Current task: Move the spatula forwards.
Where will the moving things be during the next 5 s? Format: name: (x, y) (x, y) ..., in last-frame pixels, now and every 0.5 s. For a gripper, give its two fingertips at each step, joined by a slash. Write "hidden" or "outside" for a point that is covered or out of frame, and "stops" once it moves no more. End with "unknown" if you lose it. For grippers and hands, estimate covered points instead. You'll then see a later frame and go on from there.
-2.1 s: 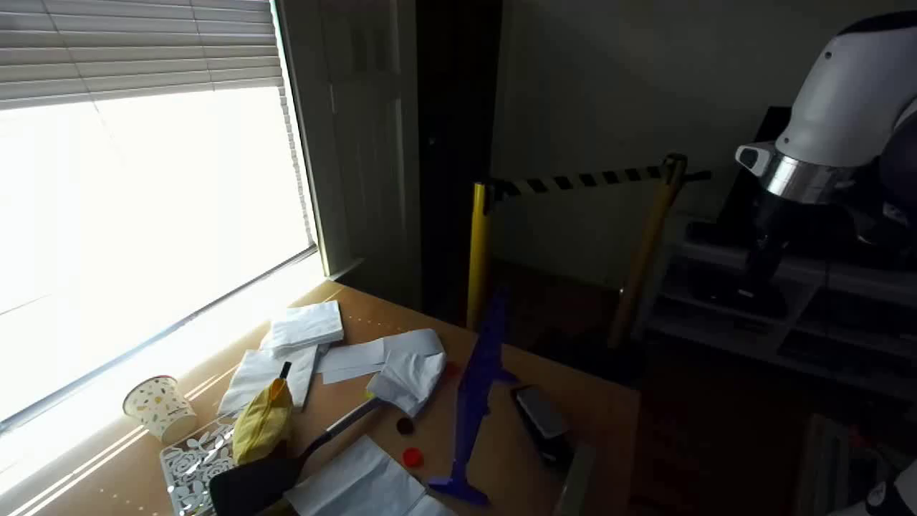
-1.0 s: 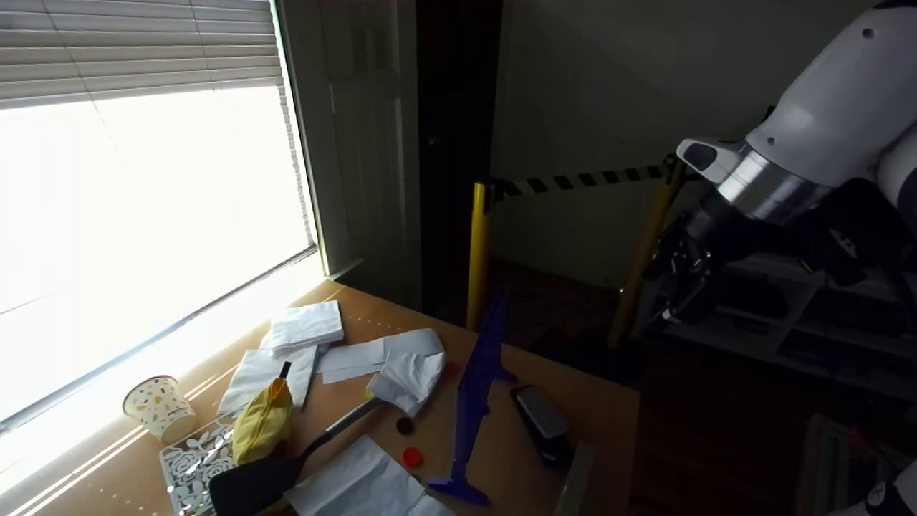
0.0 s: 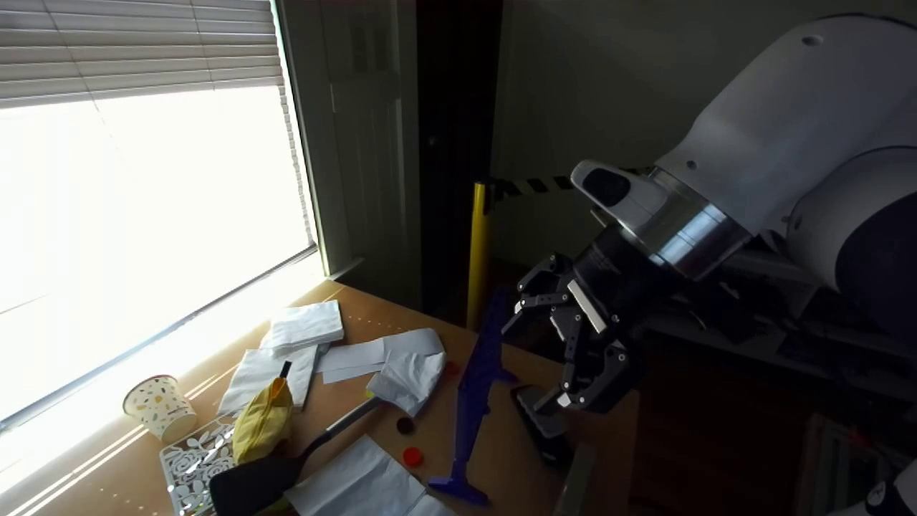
gripper: (509, 336)/(538, 406) (508, 335)/(538, 405) (481, 389)/(510, 459) (415, 400)/(449, 464) (355, 365)/(393, 415) (327, 382)/(363, 428) (331, 392)/(368, 436) (328, 399)/(365, 438) (317, 406)/(355, 441) (311, 408)/(349, 442) (304, 413)/(343, 445)

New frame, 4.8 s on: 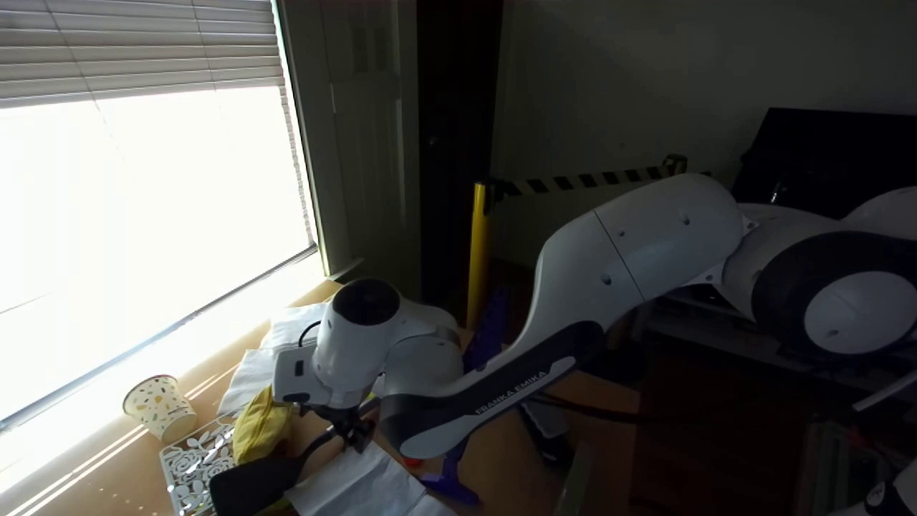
gripper: (307, 412)/(345, 444) (297, 416)/(336, 448) (293, 414)/(336, 442) (302, 409)/(350, 427) (306, 424)/(354, 438) (313, 427)/(360, 440) (318, 425)/(364, 438) (323, 426)/(368, 439) (325, 425)/(369, 439) (324, 426)/(365, 439) (323, 428)/(359, 441)

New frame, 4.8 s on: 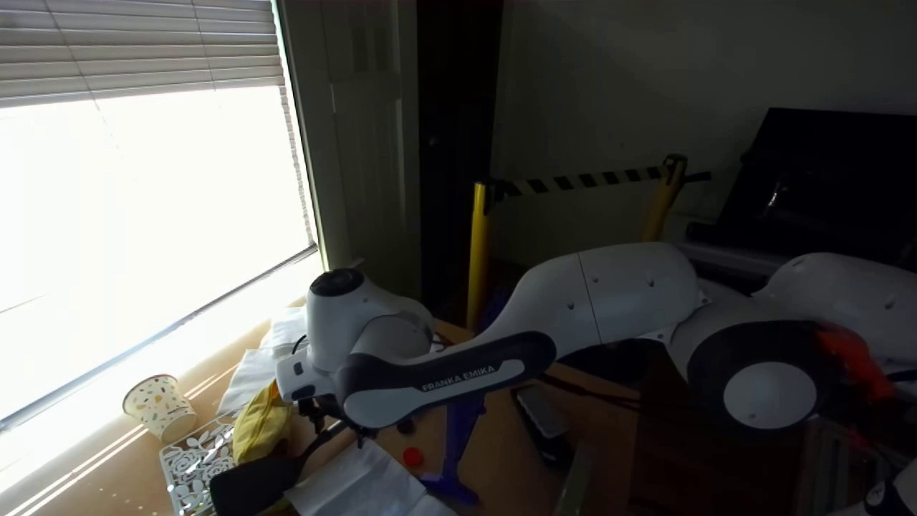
black spatula: (291, 460) (299, 465) (303, 469) (277, 461) (240, 439) (211, 417) (232, 393) (270, 379) (376, 420) (497, 480) (537, 491)
white paper napkin: (355, 489) (361, 490) (375, 490) stops
gripper: (324, 428)/(362, 441) (329, 432)/(350, 440) (332, 435)/(343, 439) (308, 418)/(320, 423) (283, 392)/(296, 397) (275, 358)/(288, 365) (302, 336)/(312, 347) (354, 322)/(363, 335) (430, 357)/(444, 372) (541, 420)/(560, 435) (570, 436)/(589, 451)

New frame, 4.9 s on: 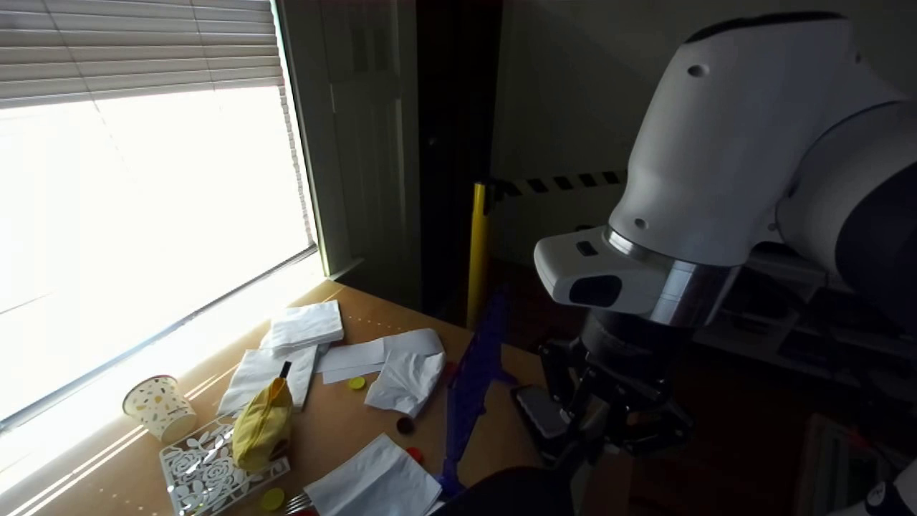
black spatula: (533, 492) (560, 486) (588, 480) (603, 474) (595, 470) (591, 465) (581, 459) (564, 464) (542, 473) (529, 478) (520, 485)
gripper: (569, 436)/(589, 451) (570, 436)/(590, 450) (600, 433)/(618, 440) (609, 418)/(625, 423) (600, 426)/(615, 430) (599, 428)/(613, 433) (589, 418)/(603, 422) (576, 425)/(588, 429) (560, 430)/(573, 435) (549, 434)/(561, 439) (539, 441)/(551, 447)

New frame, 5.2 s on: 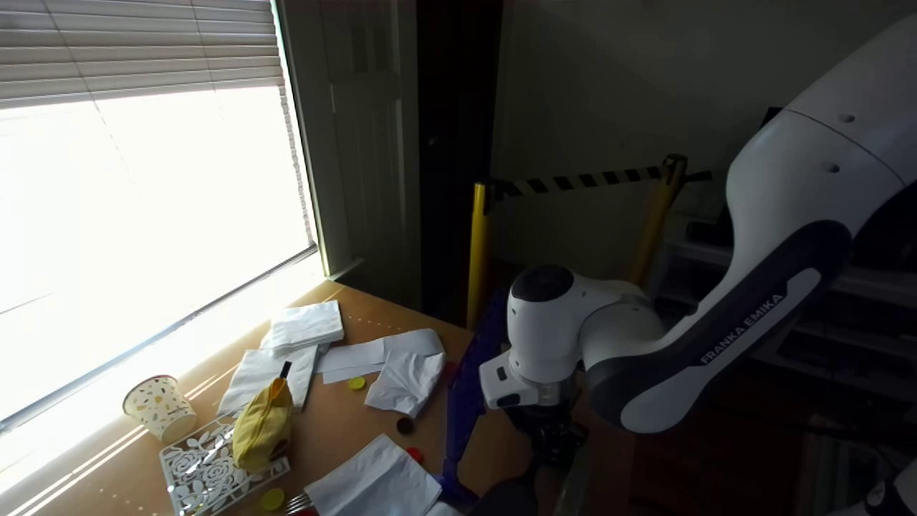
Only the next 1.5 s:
gripper: (537, 445)/(549, 451) (525, 450)/(545, 461) (513, 443)/(558, 467) (536, 461)/(596, 494)

